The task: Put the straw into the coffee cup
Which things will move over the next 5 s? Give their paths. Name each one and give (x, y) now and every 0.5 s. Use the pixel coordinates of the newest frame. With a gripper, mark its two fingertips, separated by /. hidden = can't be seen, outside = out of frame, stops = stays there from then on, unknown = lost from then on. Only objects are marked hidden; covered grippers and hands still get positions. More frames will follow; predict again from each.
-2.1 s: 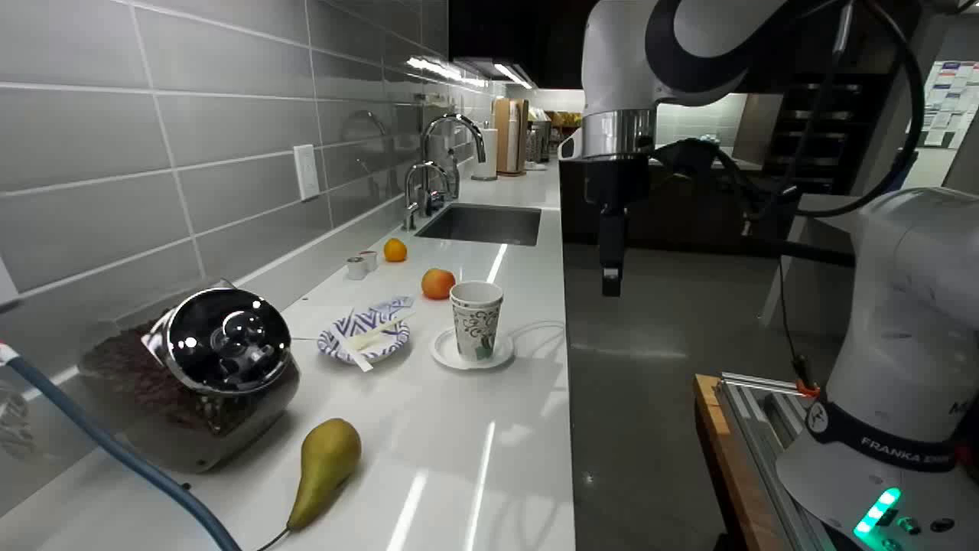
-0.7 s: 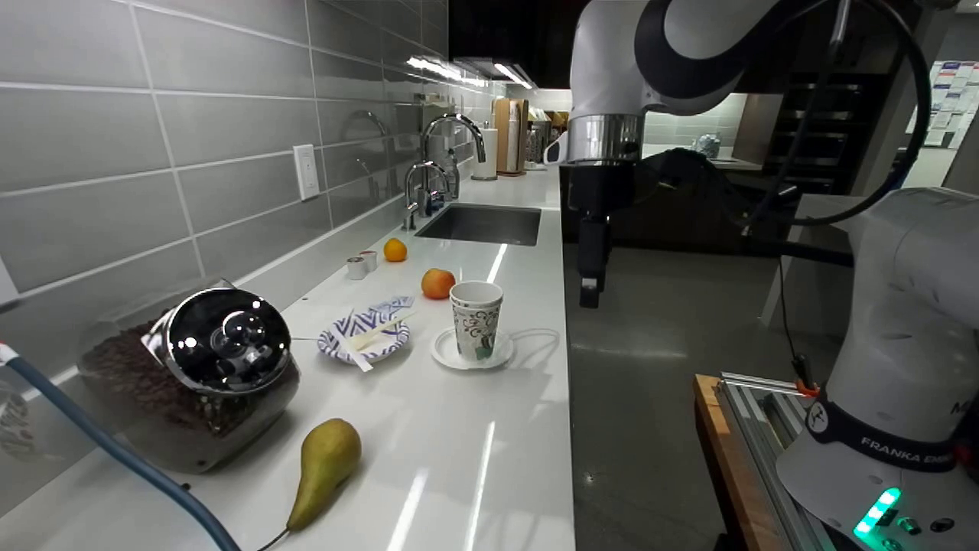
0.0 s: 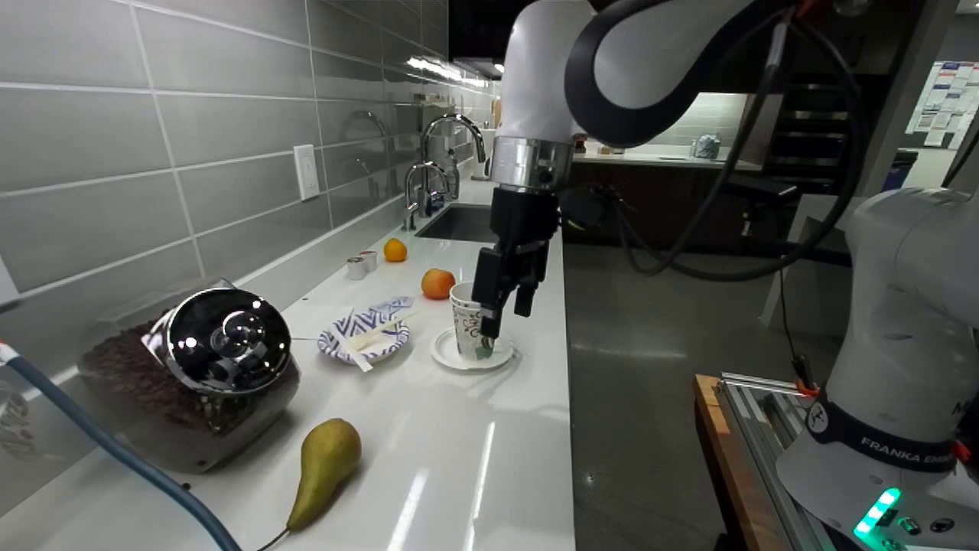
white straw: (353, 350) (353, 350) (353, 350) (353, 350) (353, 350) (353, 350) (353, 350) hidden (343, 334) (344, 316) (352, 290)
gripper: (521, 314)/(492, 333) (455, 322)/(413, 341) (434, 337)/(389, 360) (433, 334)/(386, 356) (411, 333)/(360, 355) (389, 346)/(345, 363) (367, 356)/(345, 363) (361, 357)/(349, 361) (349, 347)/(347, 348) (344, 321)/(342, 321) (352, 292)/(350, 292)

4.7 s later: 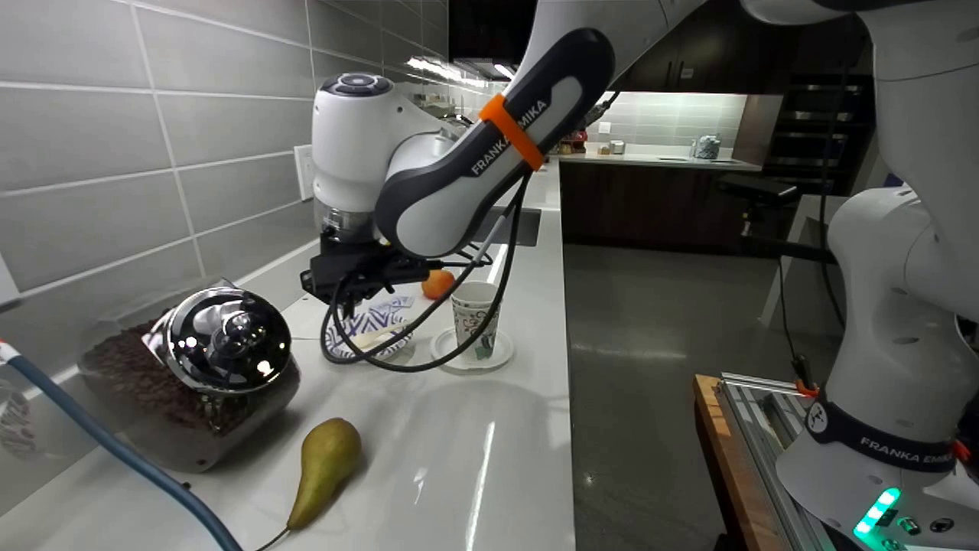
white straw: (344, 308) (357, 282) (382, 252) (419, 229) (441, 220) (454, 214) (452, 230) (457, 245) (468, 255) (479, 281) (481, 300)
gripper: (347, 313)/(345, 313) (355, 285)/(353, 286) (390, 251)/(389, 251) (441, 231)/(440, 231) (449, 207)/(448, 206) (456, 187)/(454, 186) (450, 210)/(449, 210) (453, 216)/(451, 216) (467, 224)/(466, 224) (475, 255)/(473, 254) (482, 281)/(480, 281)

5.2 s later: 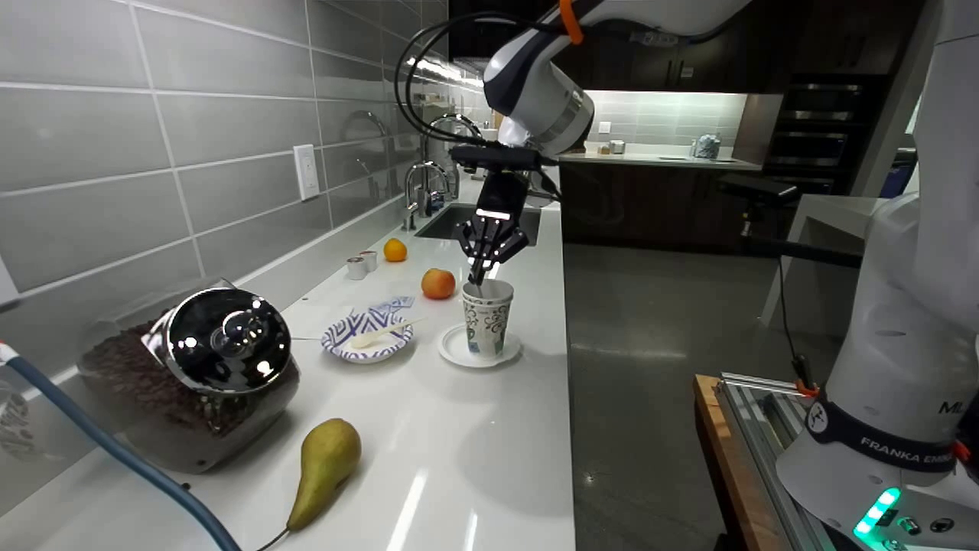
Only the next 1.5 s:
gripper: (478, 284)/(477, 284) (485, 286)/(467, 282) (518, 238)/(472, 228) (527, 183)/(468, 176)

